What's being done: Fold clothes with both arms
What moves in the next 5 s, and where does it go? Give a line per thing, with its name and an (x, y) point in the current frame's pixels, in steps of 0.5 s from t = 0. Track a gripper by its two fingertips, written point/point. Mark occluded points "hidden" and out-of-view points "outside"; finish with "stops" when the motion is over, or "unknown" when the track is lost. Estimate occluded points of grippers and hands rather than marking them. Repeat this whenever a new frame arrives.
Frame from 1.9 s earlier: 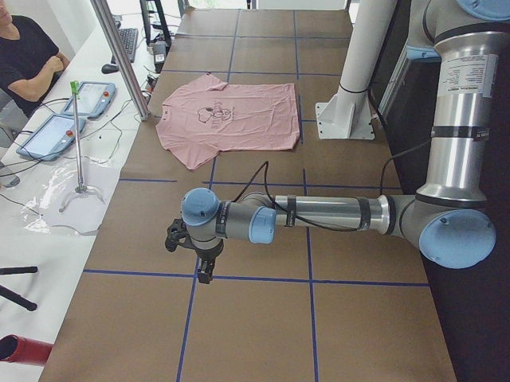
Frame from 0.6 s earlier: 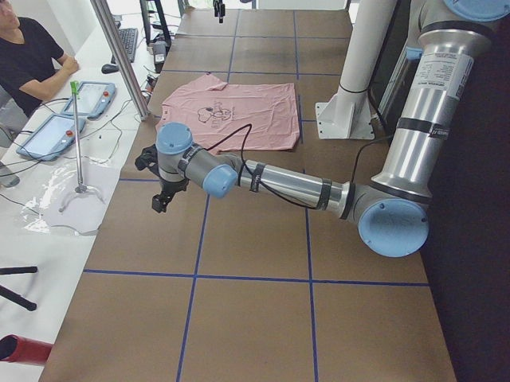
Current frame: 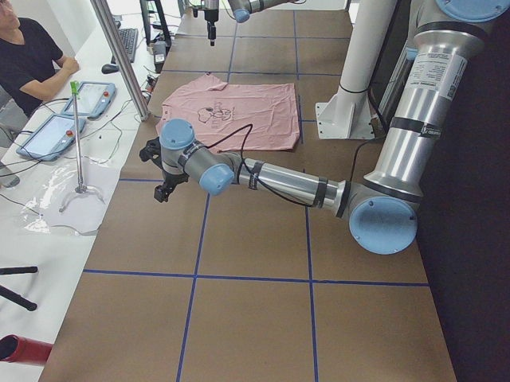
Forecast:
robot's left gripper: (166, 199)/(184, 182) (172, 193)/(186, 174) (175, 189)/(189, 170) (176, 185)/(189, 165) (176, 185)/(189, 165) (176, 186)/(190, 166) (176, 186)/(190, 166) (177, 187)/(190, 167) (177, 187)/(190, 167) (177, 183)/(189, 162) (186, 164)/(191, 146)
robot's right gripper: (212, 47)/(210, 40) (212, 63)/(213, 56) (205, 72)/(206, 64) (207, 77)/(207, 69) (207, 78)/(208, 71) (208, 76)/(208, 75) (204, 75)/(204, 75) (200, 81)/(199, 81) (196, 92)/(196, 91) (197, 94)/(197, 87) (204, 79)/(209, 70)

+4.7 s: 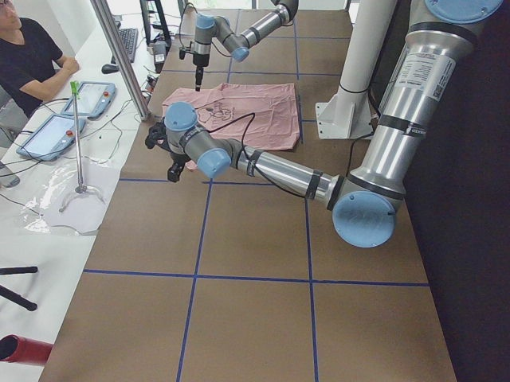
robot's left gripper: (178, 174)/(188, 154) (187, 163)/(191, 145) (189, 171)/(192, 155) (189, 173)/(191, 160) (188, 172)/(190, 165) (189, 164)/(189, 164) (194, 129)/(194, 129) (194, 116)/(193, 116) (198, 117)/(197, 109) (210, 123)/(210, 107) (226, 127)/(227, 111)
robot's right gripper: (199, 90)/(201, 82) (207, 72)/(212, 63) (212, 63)/(216, 54) (213, 60)/(216, 52) (213, 60)/(216, 52) (213, 61)/(216, 52) (213, 61)/(216, 52) (215, 59)/(217, 52) (215, 59)/(218, 51) (227, 56)/(229, 49) (250, 55)/(252, 48)

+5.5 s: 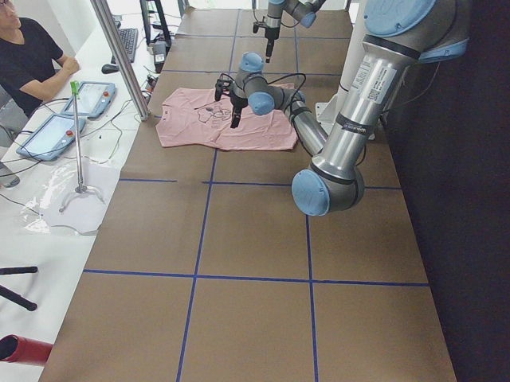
robot's left gripper: (232, 127)/(234, 110) (233, 122)/(236, 105) (233, 121)/(236, 104) (233, 121)/(236, 105) (233, 122)/(236, 105) (233, 121)/(236, 105) (233, 121)/(236, 105) (254, 128)/(251, 112) (286, 140)/(278, 127) (294, 146)/(286, 135) (298, 149)/(289, 138)
robot's right gripper: (270, 68)/(272, 61) (283, 81)/(284, 73) (290, 88)/(290, 80) (291, 91)/(291, 82) (291, 91)/(291, 85) (291, 90)/(291, 87) (290, 88)/(290, 88) (289, 86)/(289, 86) (286, 84)/(286, 84) stops

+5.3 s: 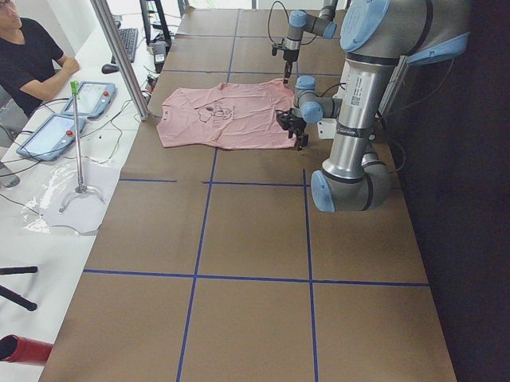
pink t-shirt: (228, 116) (227, 116) (227, 116) (230, 116) (233, 116) (236, 116) (238, 118) (236, 119) (226, 119) (222, 120) (217, 120)
robot's left gripper: (298, 150)/(290, 139) (297, 149)/(291, 141) (294, 144)/(294, 144) (293, 137)/(293, 136) (296, 136)/(296, 135) (312, 128)/(311, 128) (306, 125)/(306, 124) (271, 129)/(271, 128) (234, 129)/(234, 129) (205, 139)/(205, 138) (197, 141)/(197, 141)
robot's right gripper: (285, 85)/(285, 84) (284, 84)/(284, 84) (284, 84)/(284, 84) (284, 82)/(284, 82) (292, 77)/(292, 77) (304, 70)/(304, 70) (295, 71)/(295, 71) (263, 67)/(263, 67) (234, 70)/(234, 69) (209, 73)/(210, 73) (189, 77)/(189, 77)

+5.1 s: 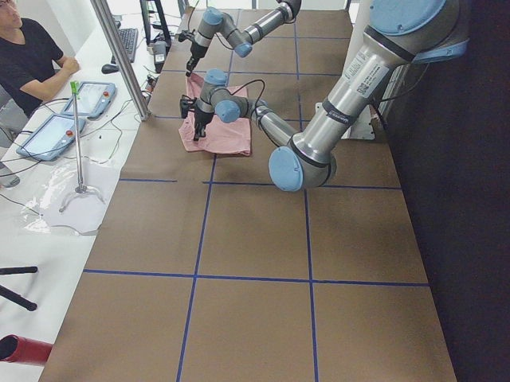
robot's left gripper: (195, 141)/(195, 141) (191, 142)/(191, 142) (192, 141)/(192, 141) (192, 145)/(192, 145) (193, 147)/(192, 144) (194, 150)/(192, 136) (197, 143)/(195, 128) (199, 136)/(197, 121) (201, 133)/(199, 118) (201, 132)/(200, 117) (204, 129)/(202, 114)
robot's right gripper: (187, 77)/(187, 77) (188, 79)/(188, 79) (194, 84)/(194, 84) (197, 85)/(197, 84) (197, 85)/(197, 84) (199, 86)/(201, 80) (216, 84)/(219, 77) (234, 89)/(237, 81) (239, 91)/(242, 83) (242, 94)/(245, 86) (245, 92)/(245, 91)

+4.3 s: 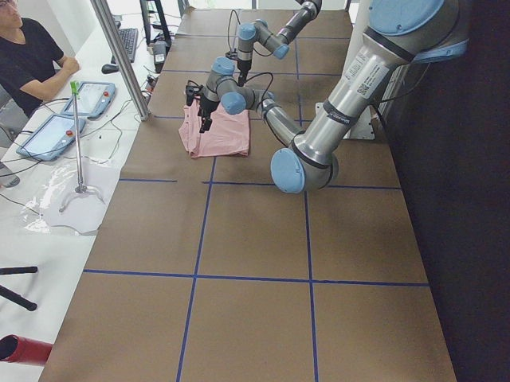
pink t-shirt: (215, 122) (222, 118) (228, 113) (235, 109) (259, 98) stops
robot's left gripper: (201, 133)/(200, 117) (203, 130)/(201, 115) (205, 129)/(203, 114) (207, 128)/(205, 113) (214, 127)/(212, 111) (233, 123)/(229, 108) (264, 128)/(255, 116) (276, 132)/(267, 121) (275, 134)/(266, 124) (271, 131)/(268, 127) (267, 127)/(267, 127)
robot's right gripper: (241, 93)/(244, 85) (244, 94)/(246, 88) (246, 90)/(246, 90) (268, 79)/(268, 79) (308, 72)/(308, 72) (316, 77)/(316, 71) (298, 74)/(300, 68) (289, 72)/(293, 67) stops

